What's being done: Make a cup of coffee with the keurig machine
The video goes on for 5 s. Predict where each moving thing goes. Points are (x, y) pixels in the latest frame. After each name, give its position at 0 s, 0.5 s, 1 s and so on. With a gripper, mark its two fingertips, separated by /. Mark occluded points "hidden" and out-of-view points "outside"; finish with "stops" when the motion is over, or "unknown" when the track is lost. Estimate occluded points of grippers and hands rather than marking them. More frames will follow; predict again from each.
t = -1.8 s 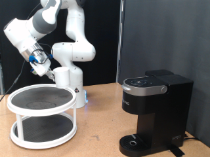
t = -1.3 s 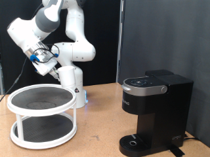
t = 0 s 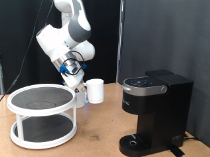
white mug with green-taped handle: (94, 91) (98, 98) (104, 110) (110, 121) (118, 123) (124, 125) (127, 128) (128, 129) (128, 131) (128, 135) (128, 135)
gripper: (85, 90)/(85, 90) (89, 95)/(89, 95) (94, 109)/(94, 109) (101, 118)/(100, 118) (110, 120)/(110, 121) (114, 122)/(114, 122) (117, 124)/(117, 124) (118, 126)/(118, 126) (118, 125)/(118, 127) (118, 123)/(117, 129) (115, 122)/(113, 130)

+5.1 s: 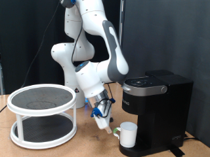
gripper: (112, 122)/(111, 130) (105, 122)/(104, 131) (109, 122)/(108, 130) (113, 121)/(112, 129) (115, 121)/(115, 129) (117, 121)/(116, 128) (117, 120)/(117, 129) (111, 120)/(112, 129) (112, 110)/(114, 118) (114, 98)/(117, 104) (117, 89)/(122, 95)

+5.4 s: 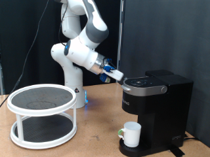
gripper: (120, 77)/(126, 81) (123, 64)/(127, 65) (124, 52)/(127, 52) (126, 51)/(131, 48) (124, 52)/(132, 50) (126, 48)/(137, 48) (129, 50)/(141, 51) (130, 57)/(143, 59) (132, 63)/(139, 65) (134, 70)/(134, 70) (135, 77)/(135, 77)

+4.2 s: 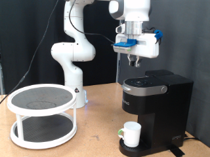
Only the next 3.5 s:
gripper: (133, 66)/(136, 67) (133, 73)/(133, 73) (136, 78)/(136, 78) (137, 82)/(137, 82) (137, 82)/(137, 82) (136, 82)/(136, 82) (137, 82)/(137, 82) (138, 81)/(138, 81)

